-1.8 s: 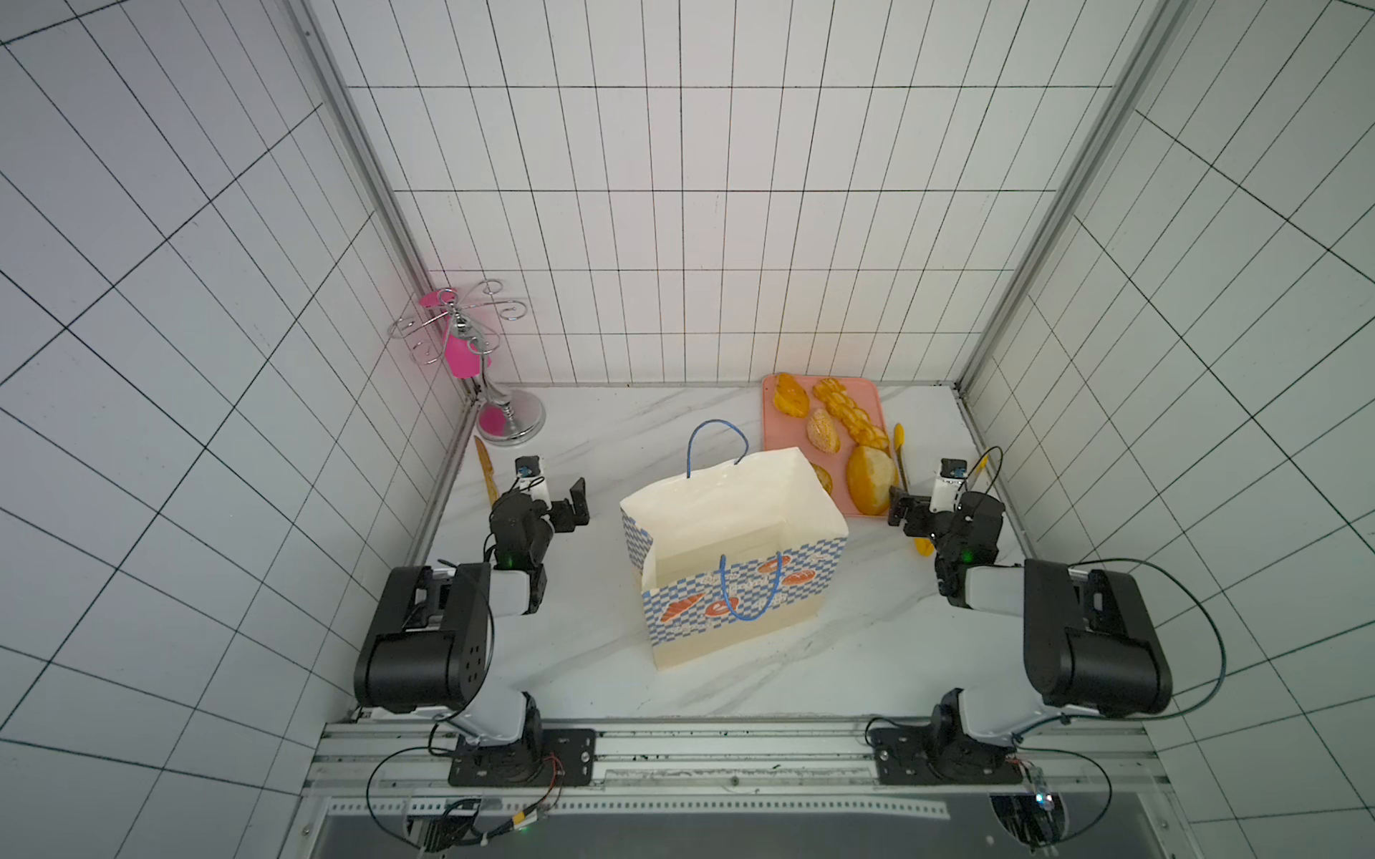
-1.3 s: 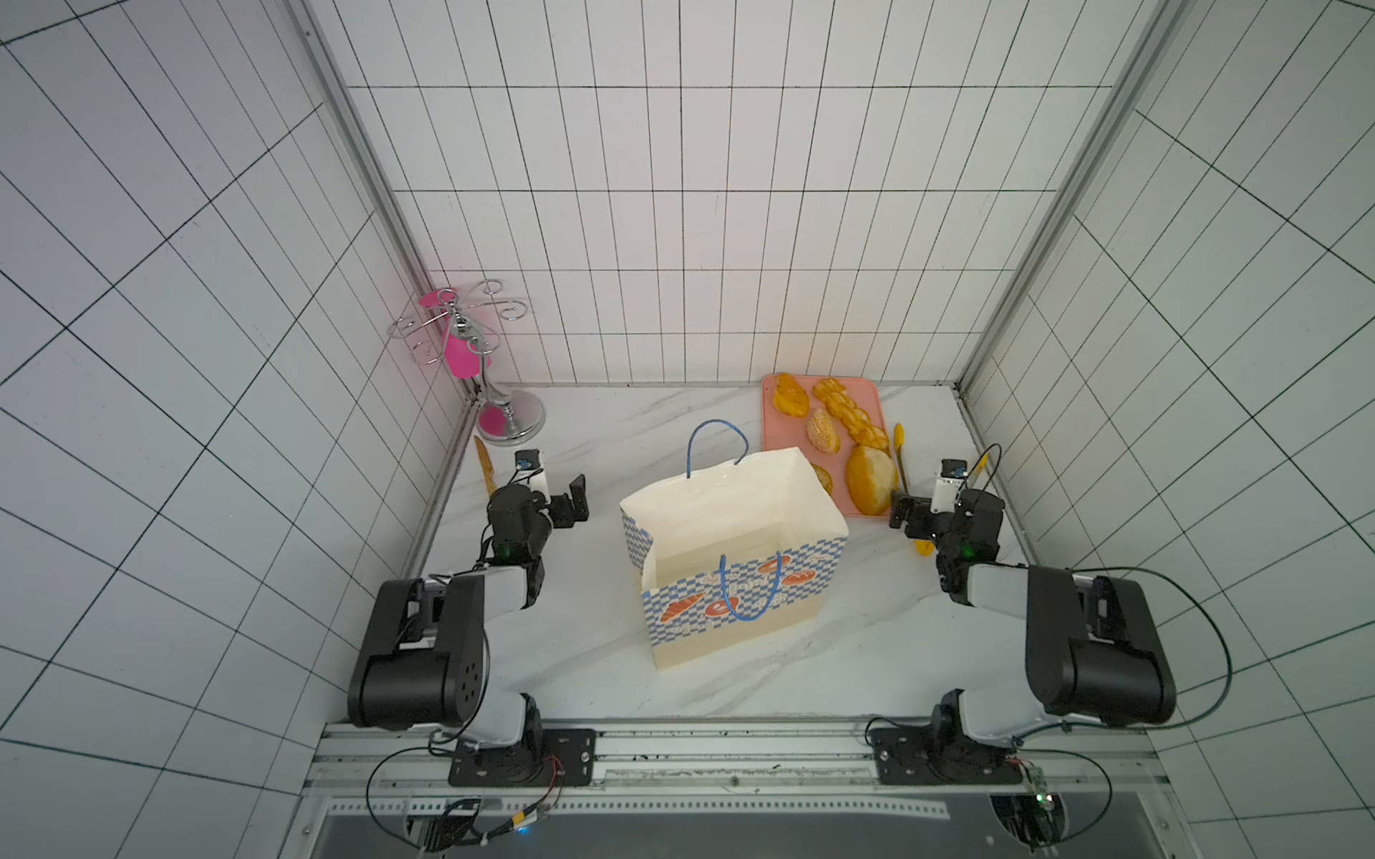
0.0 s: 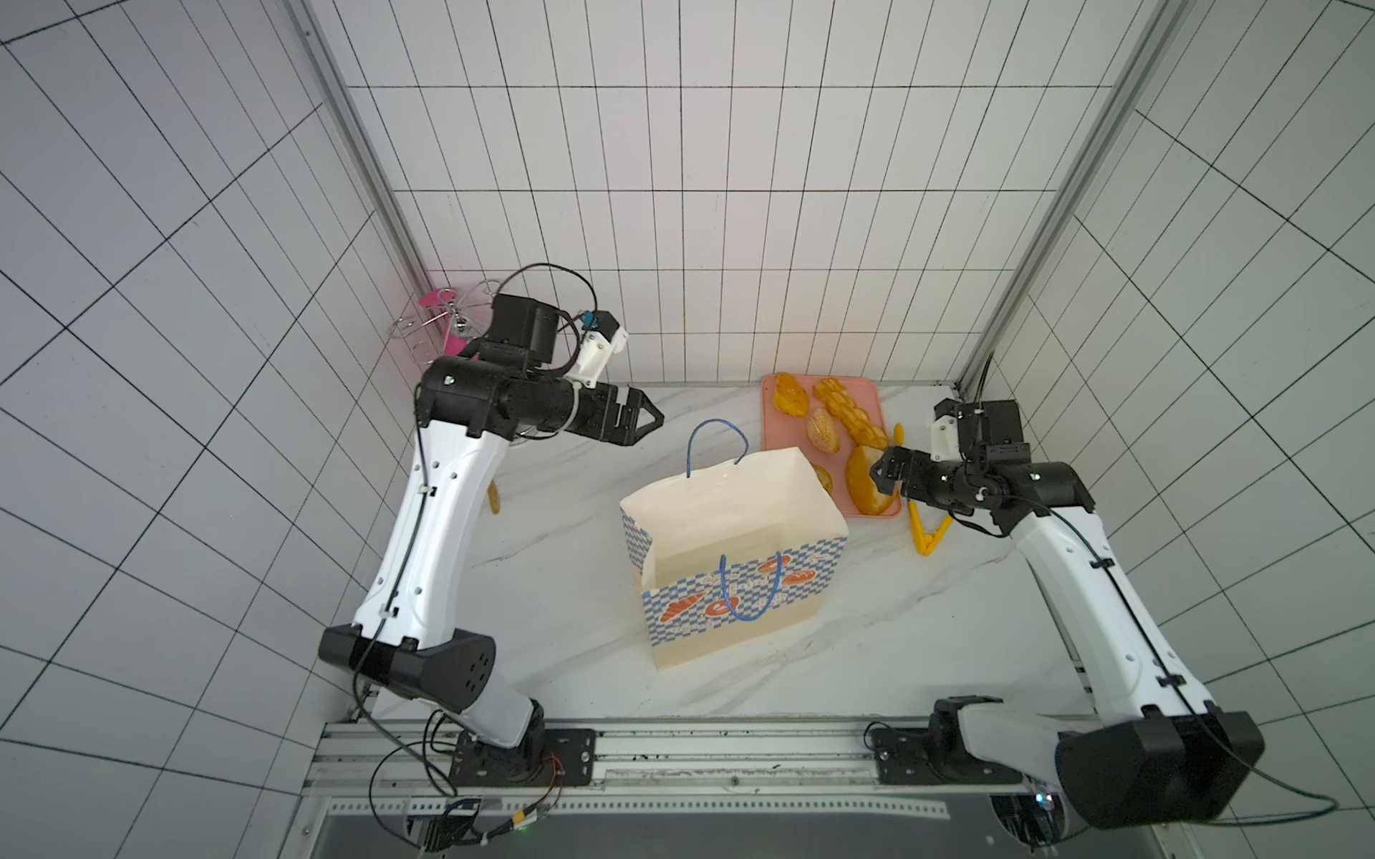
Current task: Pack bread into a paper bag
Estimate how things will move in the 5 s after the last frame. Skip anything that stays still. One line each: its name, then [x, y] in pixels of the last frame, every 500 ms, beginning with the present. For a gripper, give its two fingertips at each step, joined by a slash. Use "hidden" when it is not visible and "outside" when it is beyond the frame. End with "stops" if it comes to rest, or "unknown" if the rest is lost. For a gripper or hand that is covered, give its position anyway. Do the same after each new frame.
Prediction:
blue checkered paper bag: [733, 554] [733, 554] [733, 554] [734, 553] [726, 544] [713, 517] [691, 465] [684, 426] [695, 399] [706, 394] [717, 406]
robot's left gripper: [614, 410]/[663, 422] [642, 465]/[692, 489] [637, 467]/[686, 493] [646, 467]/[679, 485] [662, 477]/[669, 481] [657, 471]/[658, 472] [632, 439]/[633, 439] [620, 400]/[622, 400] [651, 390]/[653, 390] [682, 393]/[683, 393] [684, 401]/[685, 401]
robot's right gripper: [871, 472]/[924, 487] [870, 478]/[923, 491] [873, 481]/[927, 494] [878, 484]/[934, 498] [877, 486]/[933, 499] [877, 487]/[933, 501] [878, 488]/[935, 502] [878, 492]/[935, 505] stops

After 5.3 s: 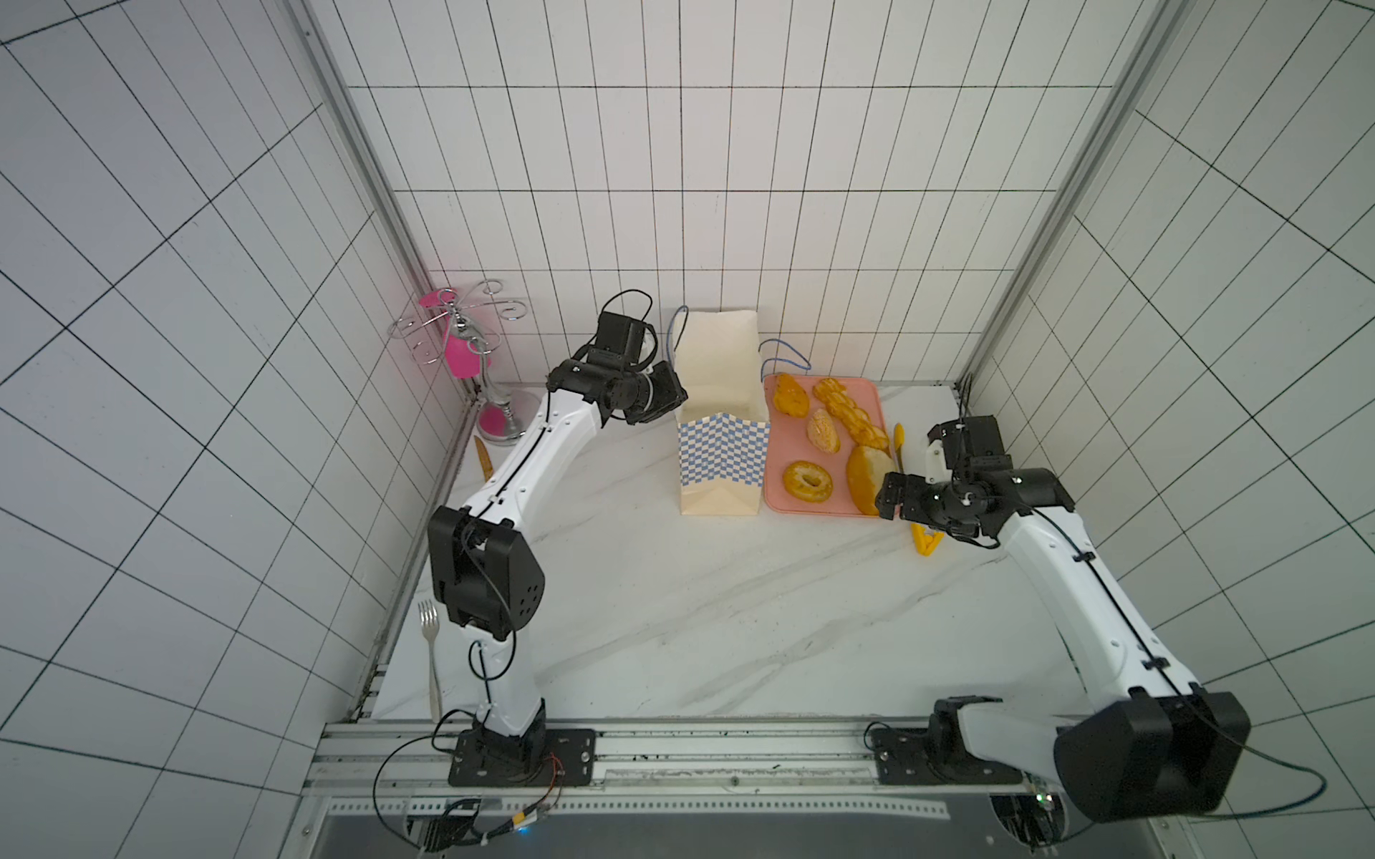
robot's left gripper: [679, 401]/[689, 396] [660, 407]/[704, 385] [606, 410]/[659, 396] [577, 414]/[634, 400] [572, 429]/[628, 417] [563, 435]/[622, 426] stops
robot's right gripper: [876, 503]/[933, 515] [876, 504]/[933, 516] [884, 497]/[941, 511] [928, 486]/[994, 506] [926, 506]/[990, 528] [923, 518]/[983, 539] [908, 521]/[962, 540] [905, 522]/[955, 541] [907, 520]/[954, 540] [910, 521]/[951, 539] [917, 522]/[940, 532]

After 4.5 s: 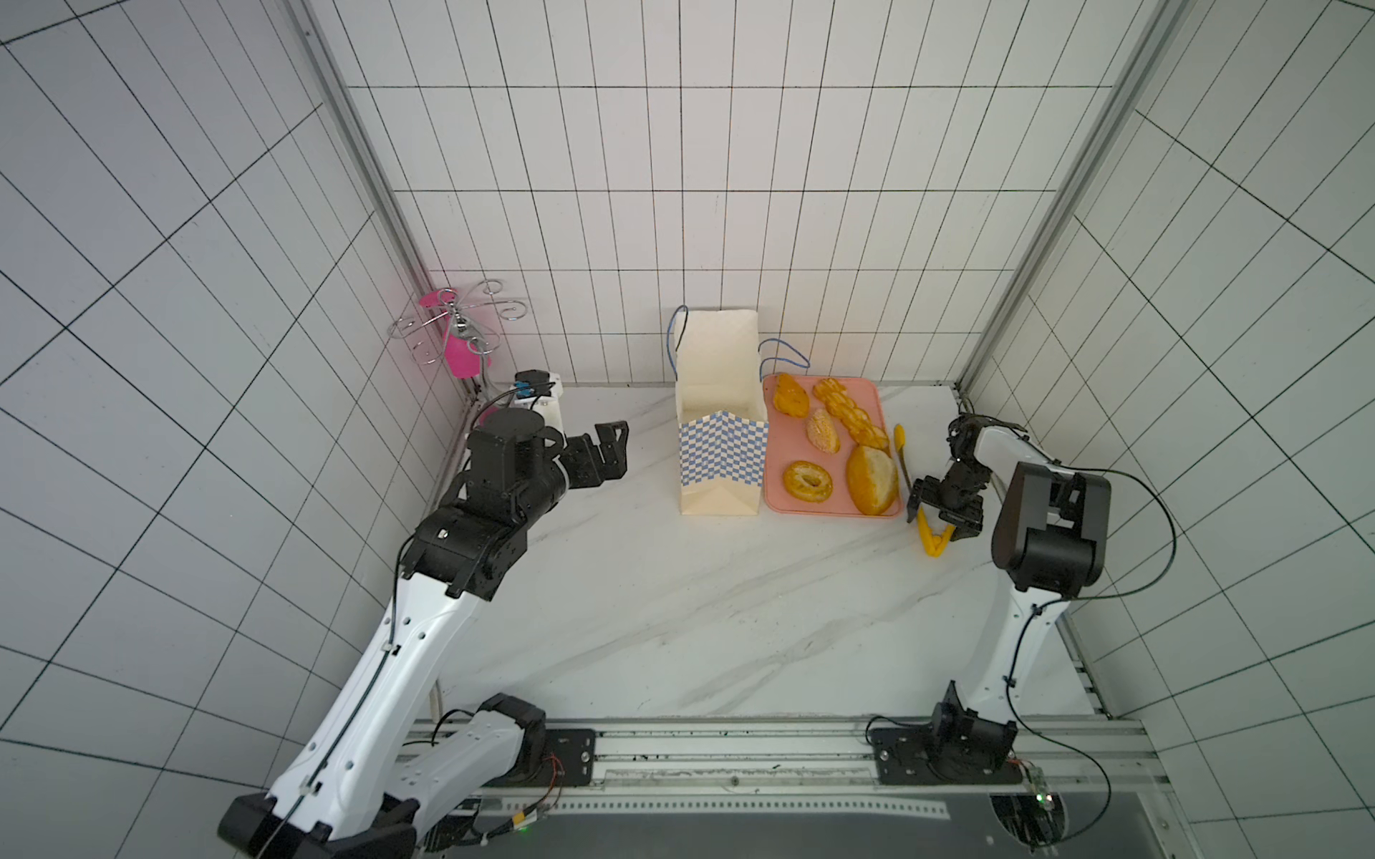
yellow-tipped tongs: [937, 492] [943, 492] [935, 490] [906, 459] [869, 458] [859, 462] stops
robot's right gripper: [910, 521]/[951, 539] [919, 522]/[938, 531] [909, 521]/[927, 530] [894, 488]/[913, 495] [847, 499]/[865, 503] [844, 502]/[862, 506] [845, 500]/[864, 503] [845, 499]/[866, 502] [845, 492]/[868, 496] [846, 491]/[872, 494] [852, 483]/[878, 486]

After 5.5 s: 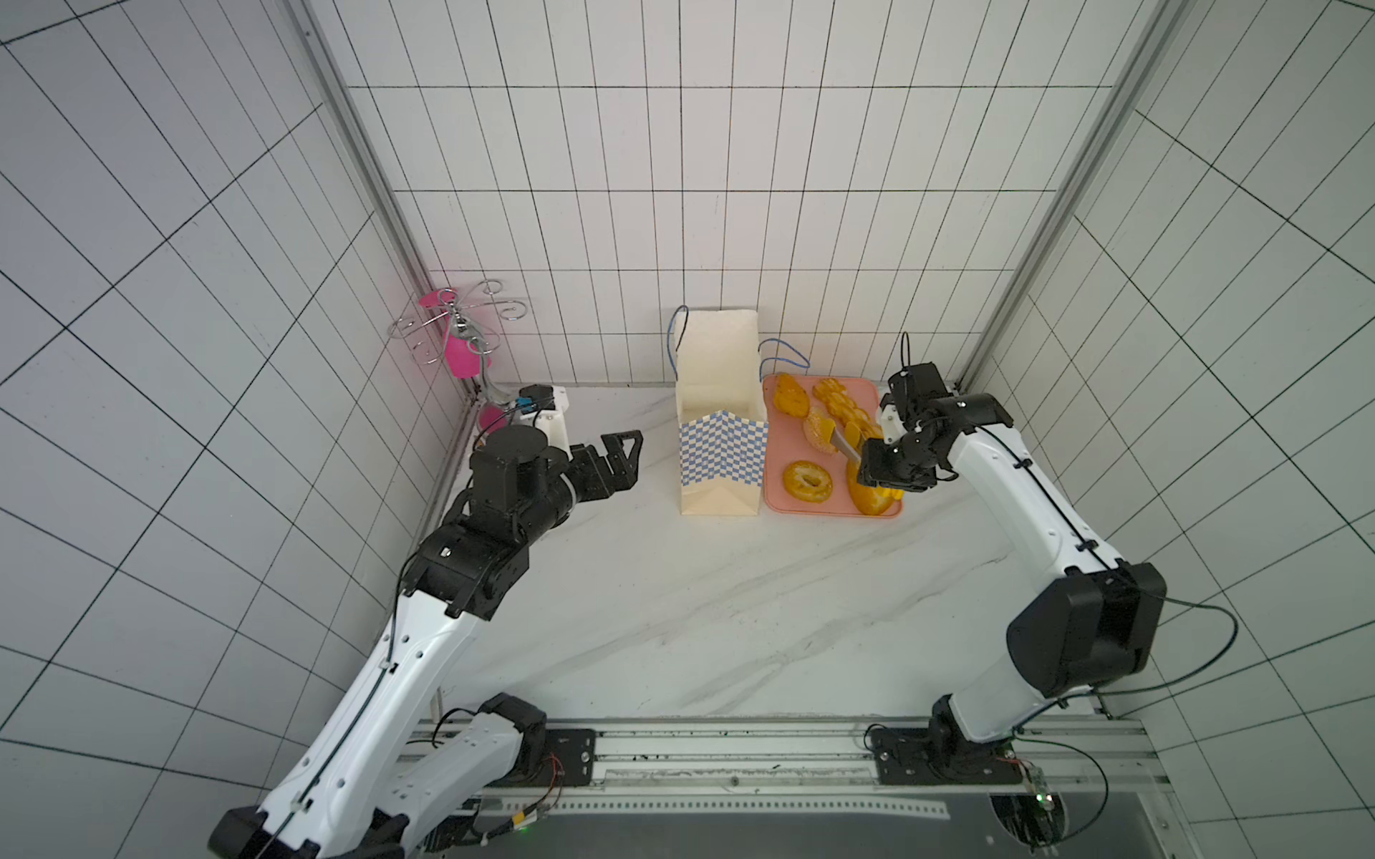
yellow-tipped tongs: [855, 457] [857, 453] [851, 449] [850, 445] [856, 442] [856, 436] [851, 440] [849, 438] [857, 432] [868, 406] [862, 384]
small oval bread roll: [819, 427] [819, 427] [819, 425] [816, 414] [816, 414] [814, 419] [814, 420] [817, 415] [829, 402] [846, 367] [831, 335]
robot's right gripper: [858, 480]/[886, 483] [858, 474]/[885, 477] [849, 474]/[876, 476] [848, 479]/[867, 480] [854, 466]/[873, 468] [854, 459]/[883, 462] [842, 466]/[869, 469] [838, 463]/[861, 466] [849, 452]/[871, 454] [866, 432]/[889, 434] [862, 415]/[885, 418]

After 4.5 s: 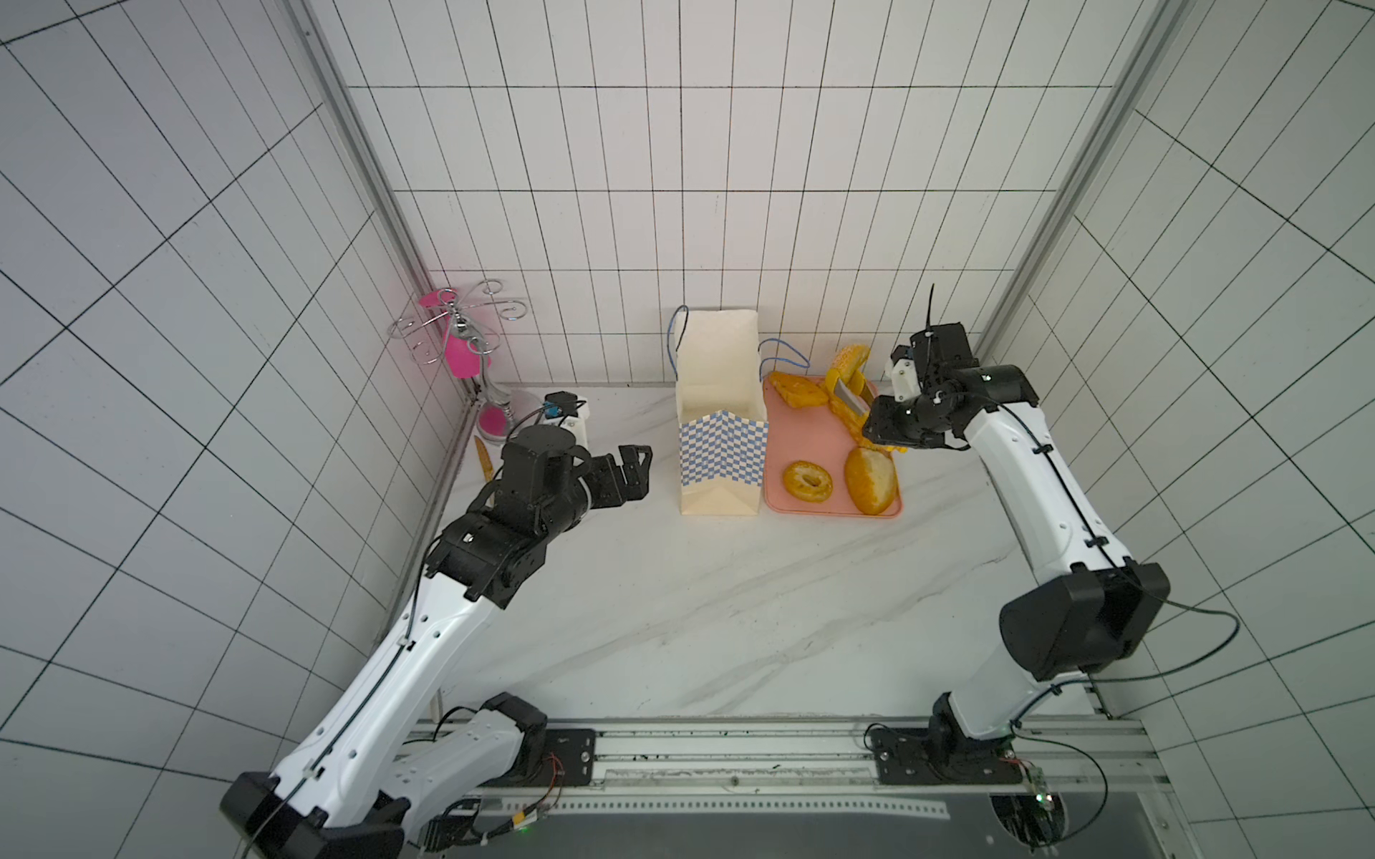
yellow-tipped tongs: [868, 406] [862, 384] [836, 344] [794, 356] [791, 371] [788, 387] [806, 379] [846, 350] [879, 410] [894, 487] [874, 513]
small oval bread roll: [846, 367] [831, 335] [793, 277] [738, 293] [730, 320] [722, 346] hidden hidden hidden hidden hidden
robot's right gripper: [866, 432]/[889, 434] [862, 415]/[885, 418] [847, 382]/[867, 384] [810, 392]/[826, 393] [801, 412]/[817, 412] [803, 420]/[824, 420] [811, 414]/[831, 413] [858, 391]/[882, 390] [887, 452]/[914, 452] [885, 519]/[911, 521] [873, 546]/[901, 550]

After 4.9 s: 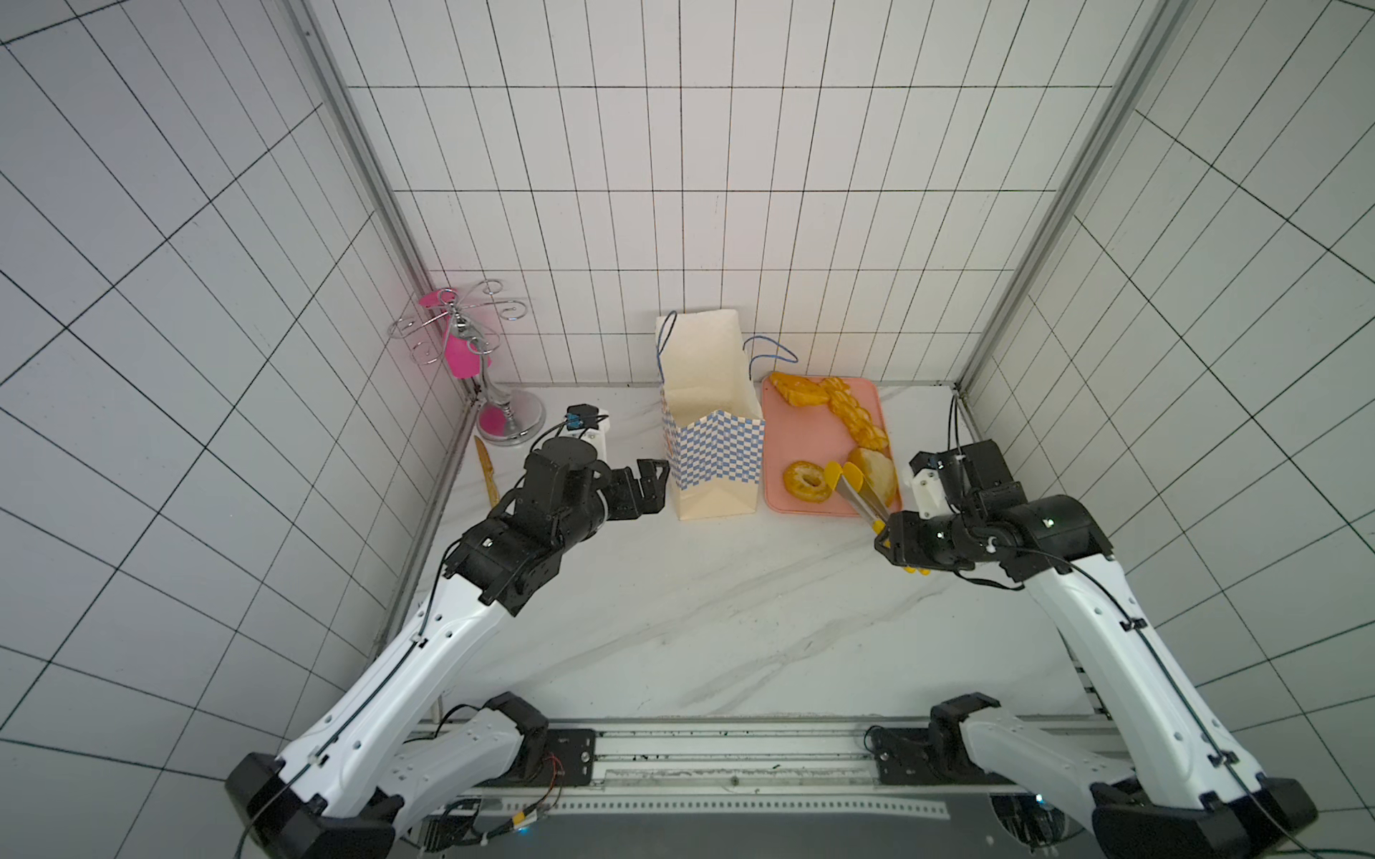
yellow-tipped tongs: [877, 513] [866, 513] [851, 507] [845, 504] [841, 503] [840, 497] [851, 468] [858, 412] [839, 363] [803, 359] [774, 366]
ring-shaped bread: [808, 481] [808, 481] [808, 481] [808, 481] [807, 480] [808, 472] [820, 440] [830, 370] [797, 313] [747, 315] [715, 333]
robot's right gripper: [876, 545]/[903, 548] [864, 542]/[892, 545] [851, 531]/[881, 535] [846, 530]/[878, 535] [840, 531]/[871, 535] [838, 530]/[864, 533] [851, 501]/[877, 504] [866, 444]/[892, 448] [858, 397]/[883, 399] [820, 385]/[840, 386] [796, 398]/[814, 397]

